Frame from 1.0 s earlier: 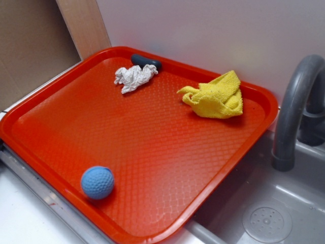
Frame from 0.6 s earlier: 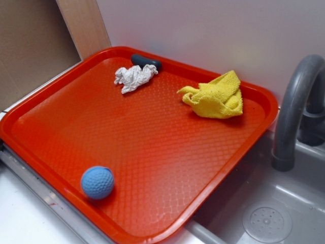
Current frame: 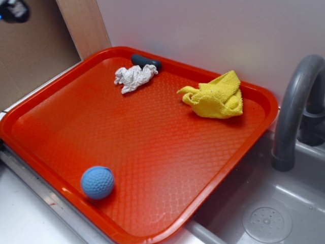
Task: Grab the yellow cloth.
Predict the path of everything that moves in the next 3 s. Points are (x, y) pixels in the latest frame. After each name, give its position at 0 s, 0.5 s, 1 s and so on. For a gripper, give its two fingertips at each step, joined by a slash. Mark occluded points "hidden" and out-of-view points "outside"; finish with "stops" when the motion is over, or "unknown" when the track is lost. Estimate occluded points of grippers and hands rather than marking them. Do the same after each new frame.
yellow cloth: (216, 98) (216, 98) (216, 98) (216, 106) (214, 111) (196, 103) (170, 80)
robot's right gripper: outside/(23, 20) (89, 43)/(116, 41) (167, 67)/(197, 74) (197, 96)/(224, 108) (206, 109)/(225, 118) (191, 104)/(202, 109) (121, 36)/(132, 37)

